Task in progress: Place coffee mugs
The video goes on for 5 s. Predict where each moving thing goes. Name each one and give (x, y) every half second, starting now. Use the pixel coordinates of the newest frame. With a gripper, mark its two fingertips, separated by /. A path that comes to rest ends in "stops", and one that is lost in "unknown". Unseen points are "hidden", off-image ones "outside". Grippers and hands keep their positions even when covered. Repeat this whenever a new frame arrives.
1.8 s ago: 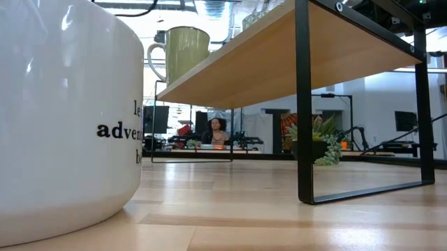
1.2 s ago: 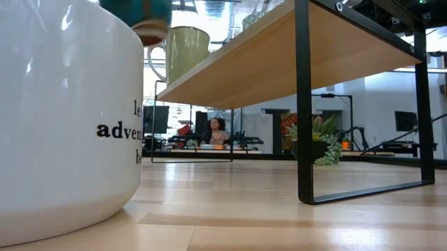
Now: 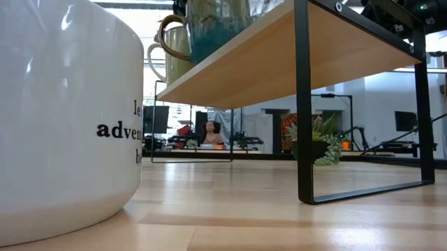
left gripper: (199, 10)/(189, 15) outside outside (128, 0)/(120, 3) (138, 0)/(133, 2) stops
right gripper: (332, 36)/(335, 40) (329, 34)/(332, 38) (325, 30)/(328, 33) (321, 24)/(325, 28) outside outside outside outside outside outside outside

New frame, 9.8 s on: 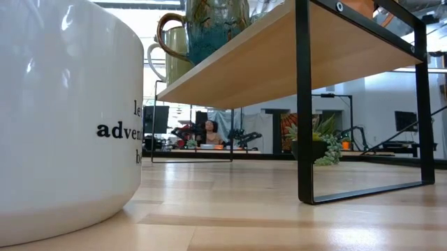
white mug with black lettering: (67, 119) (67, 119) (67, 119) hidden hidden hidden (233, 7) (240, 10) (250, 14) (256, 17) (256, 17)
left gripper: outside (129, 8)/(118, 19) (105, 45)/(133, 38) outside outside outside outside outside outside outside outside

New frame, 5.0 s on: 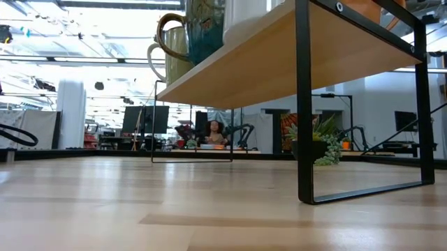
left gripper: outside outside (102, 18)/(96, 22) (108, 32)/(103, 36) (114, 47)/(109, 50) (112, 62)/(107, 65) stops
right gripper: outside outside outside outside (361, 32)/(366, 36) (345, 53)/(350, 57) (341, 70)/(345, 73) (345, 81)/(350, 83) stops

